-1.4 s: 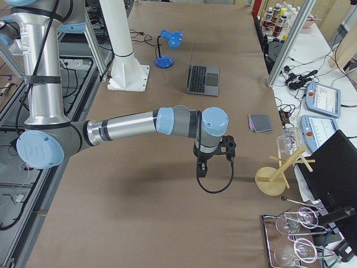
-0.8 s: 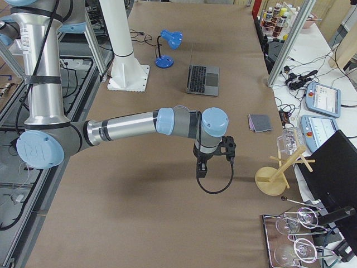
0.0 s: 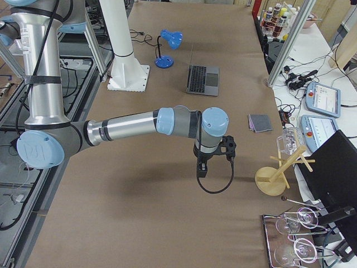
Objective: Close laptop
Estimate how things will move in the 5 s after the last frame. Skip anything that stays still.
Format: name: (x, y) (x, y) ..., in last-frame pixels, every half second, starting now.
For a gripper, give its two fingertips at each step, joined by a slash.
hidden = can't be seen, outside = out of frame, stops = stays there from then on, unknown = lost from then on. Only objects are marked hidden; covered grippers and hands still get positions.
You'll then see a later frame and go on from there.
robot's left gripper: outside outside outside outside outside outside outside outside/(206, 1) (213, 15)/(213, 18) (209, 32)/(209, 33) (202, 37)/(202, 37)
robot's right gripper: (199, 153)/(199, 173) (199, 152)/(200, 172) (200, 151)/(201, 171) (201, 151)/(203, 170) (202, 151)/(203, 170) (201, 151)/(202, 171) (202, 150)/(203, 170) (209, 139)/(210, 157) (216, 115)/(219, 130) (212, 104)/(212, 113) (196, 102)/(196, 103)

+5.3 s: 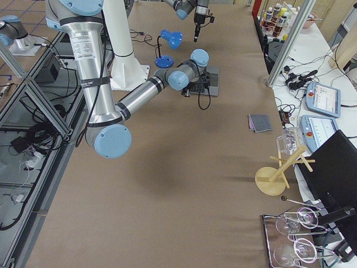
robot's left gripper: (195, 42)/(195, 42) (186, 47)/(186, 47) (181, 49)/(181, 49) (179, 52)/(179, 52) (179, 55)/(179, 55) (185, 56)/(185, 56) (190, 55)/(190, 55) (193, 56)/(193, 56) (197, 58)/(197, 58) (204, 62)/(204, 62) (207, 62)/(207, 62)
robot's right gripper: (183, 95)/(183, 95) (174, 88)/(174, 88) (171, 84)/(171, 84) (171, 80)/(171, 80) (171, 76)/(171, 76) (177, 74)/(177, 74) (188, 73)/(188, 73) (197, 70)/(197, 70) (203, 74)/(203, 74) (207, 77)/(207, 77) (213, 79)/(213, 79)

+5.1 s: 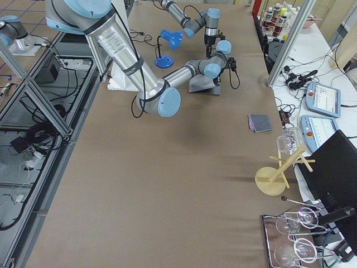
robot's left gripper: (207, 62)/(207, 62) (208, 63)/(208, 63) (212, 65)/(212, 65) (214, 66)/(214, 66) (216, 65)/(216, 65) (221, 52)/(222, 54) (229, 19)/(230, 22) outside/(218, 4) outside outside outside
robot's right gripper: (213, 80)/(213, 80) (216, 85)/(216, 85) (217, 86)/(217, 86) (217, 86)/(217, 86) (222, 83)/(222, 83) (231, 84)/(231, 84) (243, 103)/(246, 112) (245, 135)/(253, 149) (214, 154)/(220, 171) (200, 159)/(202, 178) (202, 156)/(203, 176)

